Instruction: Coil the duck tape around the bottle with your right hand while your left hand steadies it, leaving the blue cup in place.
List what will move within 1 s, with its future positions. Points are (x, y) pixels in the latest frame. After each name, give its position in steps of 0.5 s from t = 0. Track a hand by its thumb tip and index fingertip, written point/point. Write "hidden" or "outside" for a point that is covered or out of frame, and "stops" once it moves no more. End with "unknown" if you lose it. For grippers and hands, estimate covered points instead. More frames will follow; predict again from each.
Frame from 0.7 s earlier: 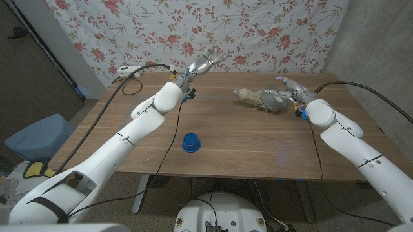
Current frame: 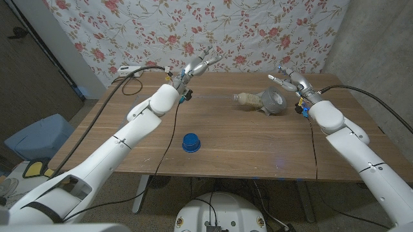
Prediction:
left robot hand: (222, 57)/(211, 46) (216, 56)/(206, 47) (205, 58)/(199, 50)
right robot hand: (268, 76)/(279, 67) (271, 68)/(277, 63) (278, 62)/(280, 59)

